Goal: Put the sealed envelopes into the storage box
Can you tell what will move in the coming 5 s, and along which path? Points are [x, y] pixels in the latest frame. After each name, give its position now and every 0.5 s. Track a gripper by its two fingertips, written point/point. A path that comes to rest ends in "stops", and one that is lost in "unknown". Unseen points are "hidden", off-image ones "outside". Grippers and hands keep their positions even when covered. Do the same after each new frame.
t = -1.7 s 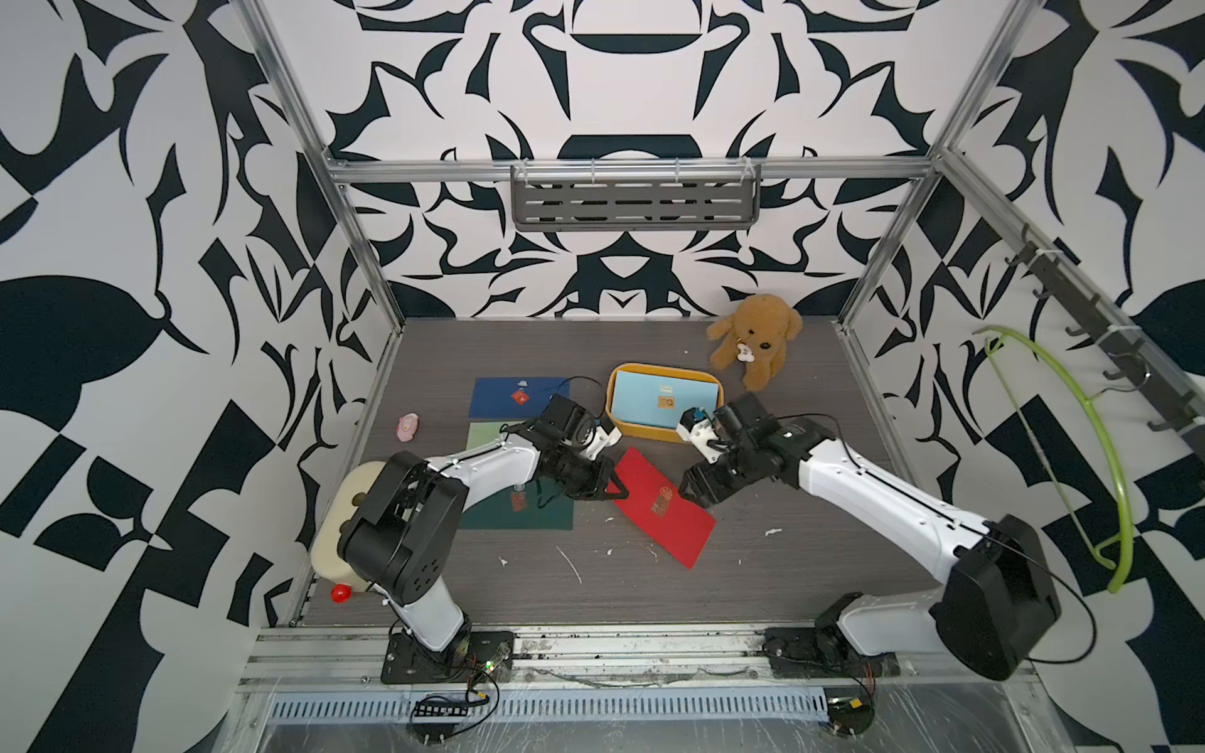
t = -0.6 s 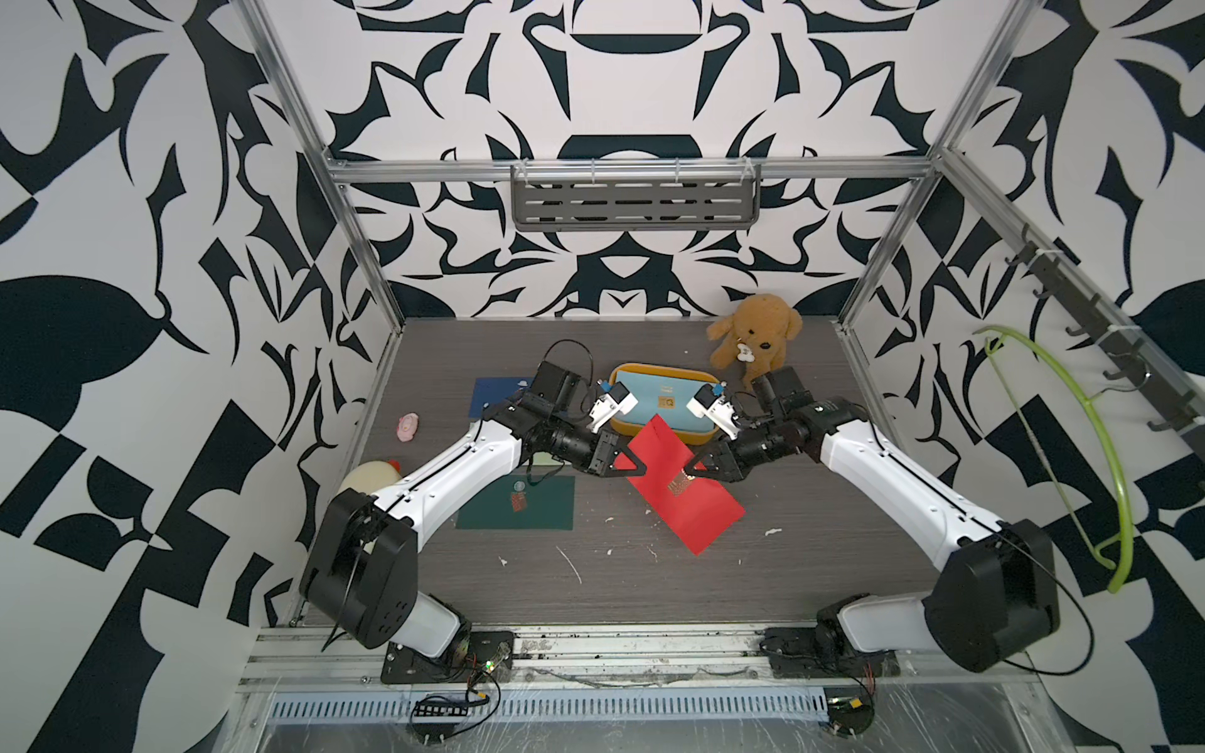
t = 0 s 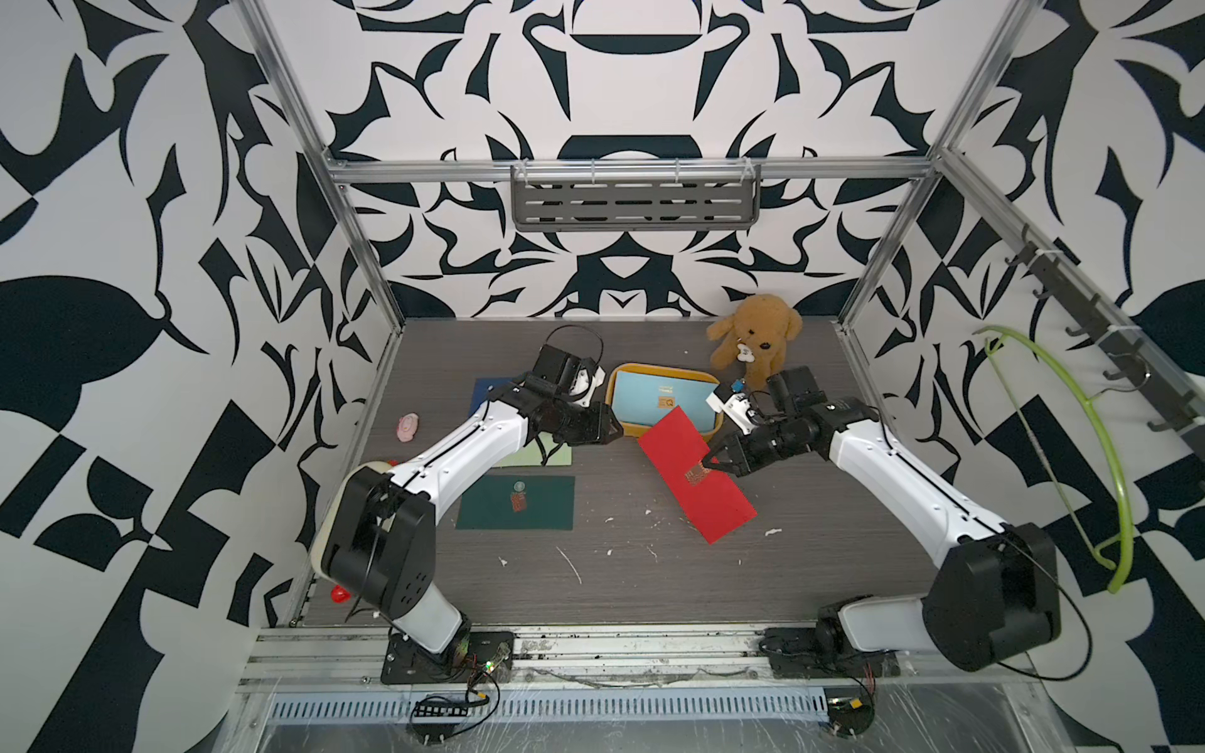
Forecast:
red envelope: [697, 474] [709, 470] [711, 466] [710, 453] [697, 444] [687, 460] [683, 469] [679, 472] [675, 480] [676, 478] [673, 463]
yellow storage box: [665, 403] [665, 403] [664, 406] [660, 419] [670, 470] [674, 486] [673, 486] [672, 486] [672, 486] [674, 482] [671, 467]
light blue envelope: [665, 399] [665, 399] [664, 402] [661, 417] [672, 466] [676, 482] [675, 482] [674, 482] hidden [674, 480] [671, 465]
robot's left gripper: [604, 434]/[622, 432] [595, 412]/[615, 407] [596, 413]/[613, 409] [599, 412]/[603, 412] [604, 445]/[608, 446] stops
robot's right gripper: [704, 461]/[704, 461] [716, 456]/[717, 456] [716, 454]/[717, 454] [714, 442]/[715, 442] [703, 427]/[703, 427] [689, 445]/[689, 445] [684, 454]/[685, 453] [679, 452]/[680, 452] [677, 467]/[678, 467] [679, 466]/[683, 464] [679, 427]/[694, 421]

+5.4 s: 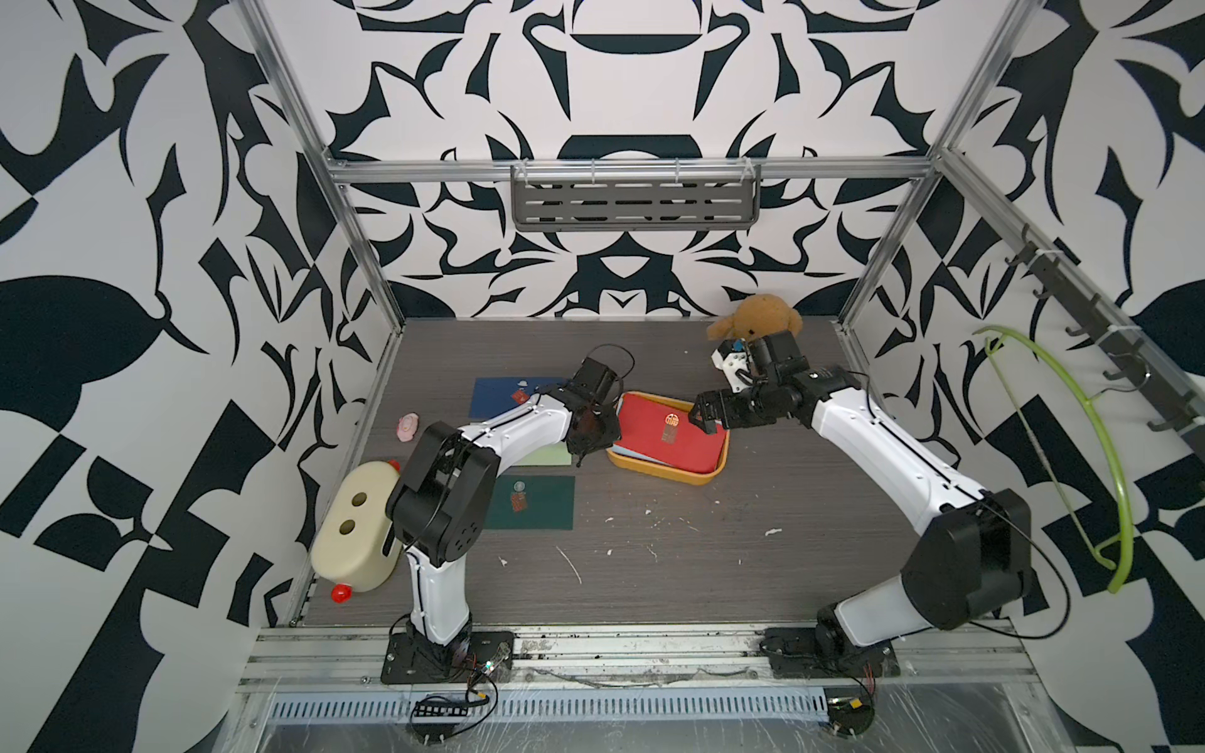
dark green envelope: [516, 503] [516, 503] [516, 503] [516, 503] [516, 503] [516, 503] [549, 509] [590, 516] stops
robot's left gripper: [603, 441]/[607, 439] [603, 440]/[619, 433] [565, 429]/[584, 419] [541, 452]/[560, 442] [522, 451]/[542, 439] [518, 480]/[540, 472] [538, 515]/[561, 510] [619, 531]/[642, 526] [586, 487]/[611, 476] [536, 514]/[560, 502] [536, 520]/[560, 510]
robot's right gripper: [691, 414]/[731, 409] [696, 390]/[714, 392] [649, 367]/[662, 367] [642, 377]/[654, 376] [637, 379]/[649, 377] [649, 375]/[676, 373] [674, 440]/[705, 439] [685, 470]/[717, 471] [674, 478]/[701, 479] [618, 508]/[624, 508] [621, 518]/[621, 518]

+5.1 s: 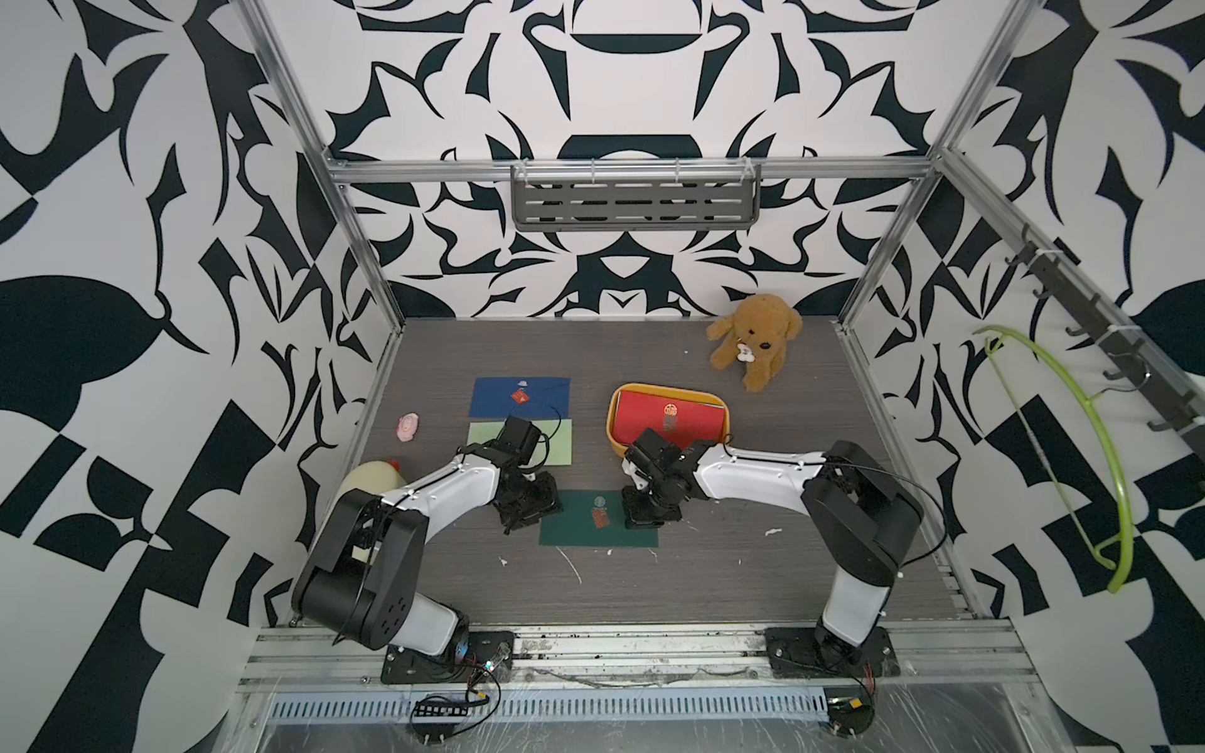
robot's left gripper: [537, 519]/[561, 509] [543, 516]/[566, 507] [536, 512]/[562, 507] [534, 502]/[560, 499] [542, 500]/[568, 499] [546, 499]/[571, 498] [545, 499]/[570, 498] [548, 498]/[570, 495] [532, 511]/[557, 508] [539, 524]/[565, 521] [543, 525]/[568, 522]

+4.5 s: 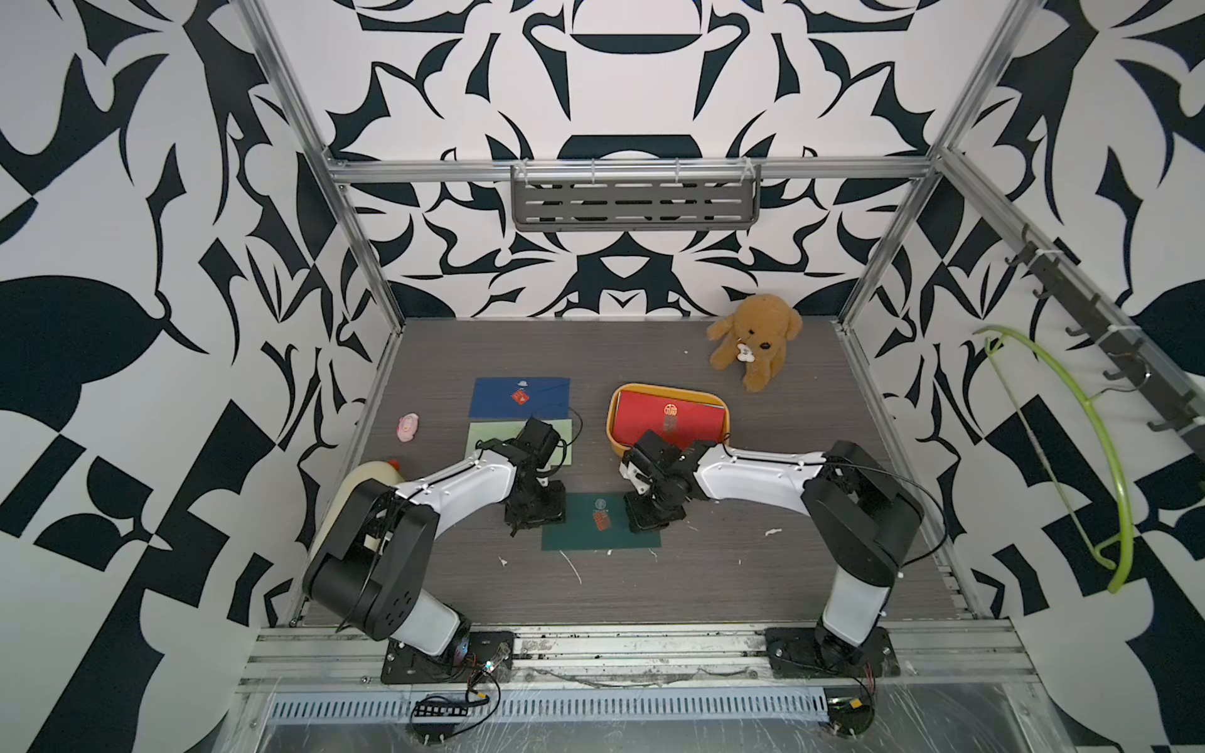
robot's left gripper: [539, 524]/[565, 521] [543, 525]/[568, 522] [547, 511]/[573, 508] [539, 492]/[565, 489] [542, 495]/[567, 494] [545, 496]/[569, 495] [539, 496]/[565, 495] [526, 517]/[554, 507] [529, 538]/[557, 525] [542, 531]/[570, 521] [547, 530]/[575, 521]
robot's right gripper: [631, 526]/[632, 526] [631, 527]/[632, 526] [631, 527]/[632, 527] [631, 527]/[632, 527] [631, 527]/[632, 527] [631, 527]/[632, 527] [632, 526]/[632, 525] [619, 497]/[640, 488] [608, 502]/[644, 489] [623, 515]/[668, 512] [610, 504]/[653, 506]

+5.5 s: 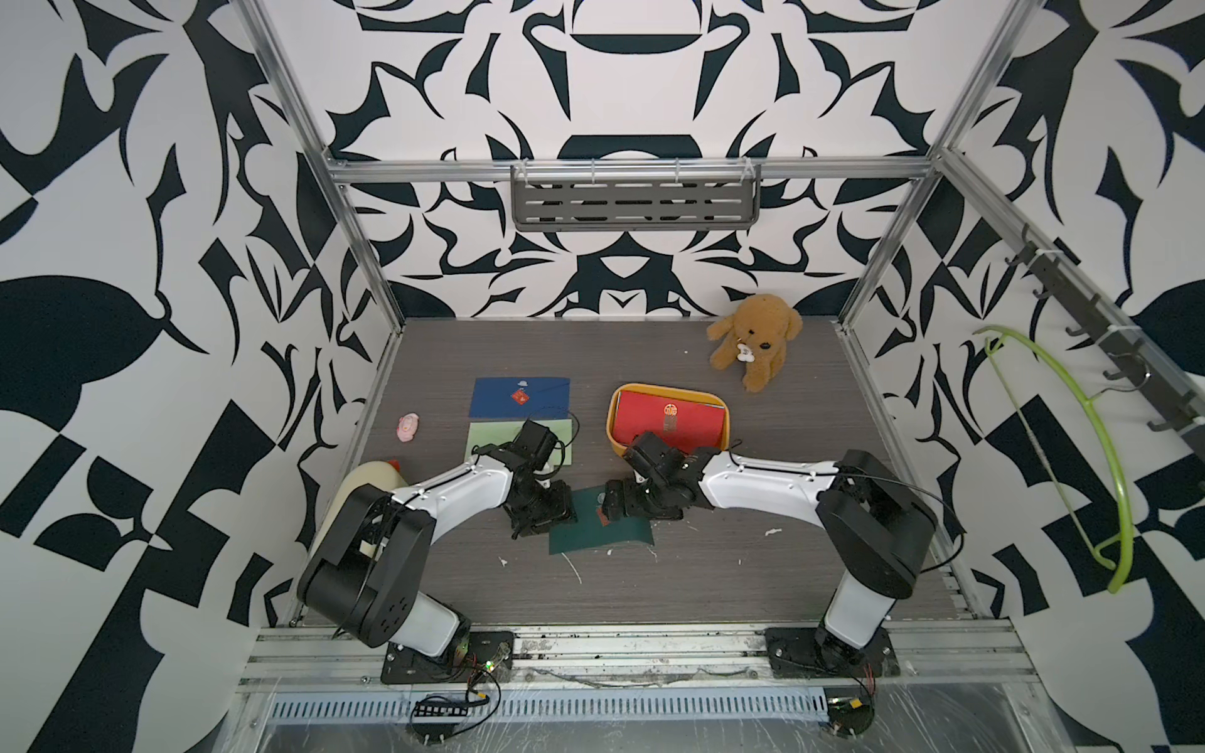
dark green envelope: [602, 518] [601, 521] [610, 531] [620, 536] [626, 538] [633, 541] [640, 543] [649, 544] [656, 545] stops
robot's left gripper: [550, 530]/[576, 522] [555, 528]/[582, 521] [583, 482]/[603, 483] [597, 495]/[612, 502] [617, 501]/[630, 508] [625, 508]/[637, 515] [632, 517]/[640, 522] [638, 522]/[647, 528] [640, 529]/[646, 534] [644, 528]/[647, 530] [645, 523]/[646, 523]
robot's right gripper: [602, 508]/[645, 509] [602, 518]/[637, 515] [615, 526]/[649, 518] [625, 529]/[656, 516] [630, 530]/[658, 517] [637, 533]/[664, 520] [644, 536]/[671, 523] [656, 536]/[680, 523] [661, 532]/[683, 520] [662, 530]/[685, 518] [665, 522]/[691, 510]

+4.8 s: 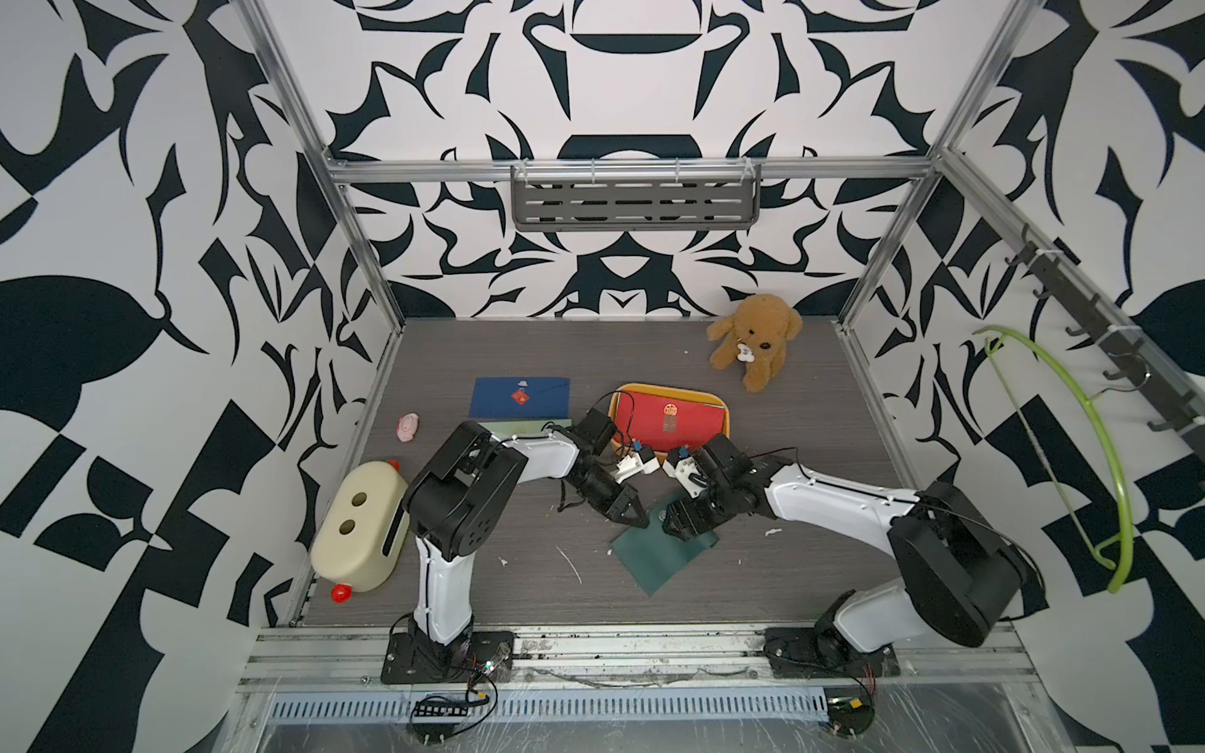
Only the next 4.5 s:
red envelope: [670, 422] [670, 422] [670, 422] [670, 422] [669, 435] [646, 469] [639, 476] [638, 476] hidden hidden
dark green envelope: [663, 544] [665, 535] [661, 515] [642, 484] [631, 434] [639, 443] [636, 459] stops
yellow storage box: [668, 425] [668, 425] [668, 425] [668, 425] [667, 436] [644, 469] stops
robot's left gripper: [646, 526]/[646, 526] [642, 519]/[643, 520] [639, 506]/[640, 507] [620, 488]/[621, 488] [604, 434]/[605, 434] [620, 433]/[620, 434] [614, 447]/[614, 448] [612, 454]/[613, 455] [604, 449]/[613, 460] [581, 402]/[601, 414]
robot's right gripper: [664, 525]/[688, 514] [675, 502]/[705, 487] [718, 420]/[743, 419] [719, 431]/[732, 433] [724, 435]/[727, 436] [701, 455]/[703, 455] stops

